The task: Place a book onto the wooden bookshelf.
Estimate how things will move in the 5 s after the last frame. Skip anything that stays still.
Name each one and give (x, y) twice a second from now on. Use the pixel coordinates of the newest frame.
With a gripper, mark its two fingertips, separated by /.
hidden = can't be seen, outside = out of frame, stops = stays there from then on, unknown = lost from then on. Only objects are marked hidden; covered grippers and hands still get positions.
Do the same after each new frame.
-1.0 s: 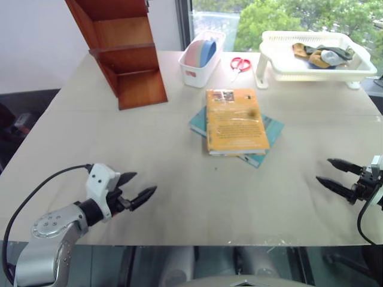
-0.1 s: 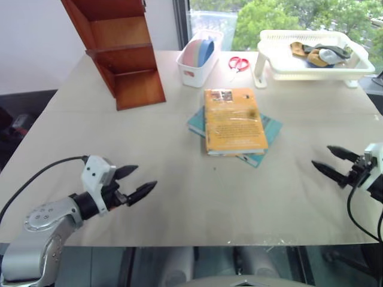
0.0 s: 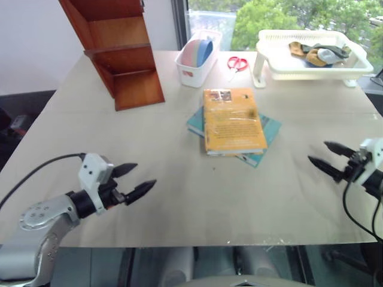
orange book: (235, 121) (232, 120) (221, 123) (212, 142) (211, 153) (205, 154) (194, 154) (192, 154) (192, 153) (192, 151) (192, 149)
teal book: (235, 130) (232, 129) (224, 130) (215, 148) (215, 160) (215, 163) (217, 162) stops
left gripper: (138, 164)/(157, 180) (121, 135)/(137, 160) (106, 146)/(123, 172) (100, 148)/(117, 174) (101, 151)/(118, 177) (103, 154)/(118, 179) (111, 154)/(124, 173) (131, 151)/(136, 160) (150, 148)/(147, 151) (161, 143)/(157, 146) (171, 137)/(167, 141)
right gripper: (324, 142)/(308, 156) (281, 100)/(263, 108) (261, 118)/(247, 129) (251, 130)/(242, 146) (252, 140)/(247, 157) (242, 136)/(239, 157) (235, 131)/(232, 155) (251, 135)/(250, 162) (271, 143)/(273, 175) (277, 142)/(276, 173) (282, 140)/(279, 170)

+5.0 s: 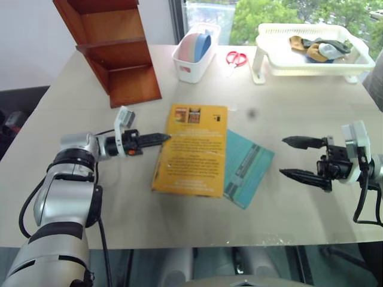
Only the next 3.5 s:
orange book: (192, 149) (188, 116) (188, 47) (160, 4) (117, 13) (105, 23) (117, 29) (119, 29)
left gripper: (171, 137)/(167, 141) (163, 104)/(160, 108) (163, 36)/(159, 40) outside (130, 4)/(129, 15) (114, 10)/(114, 23) (111, 17)/(113, 35) (98, 18)/(126, 57)
right gripper: (282, 140)/(279, 170) (304, 115)/(304, 144) (339, 81)/(354, 105) (343, 75)/(361, 96) (342, 74)/(360, 94) (335, 72)/(354, 92) (336, 72)/(356, 91) (317, 115)/(322, 135)

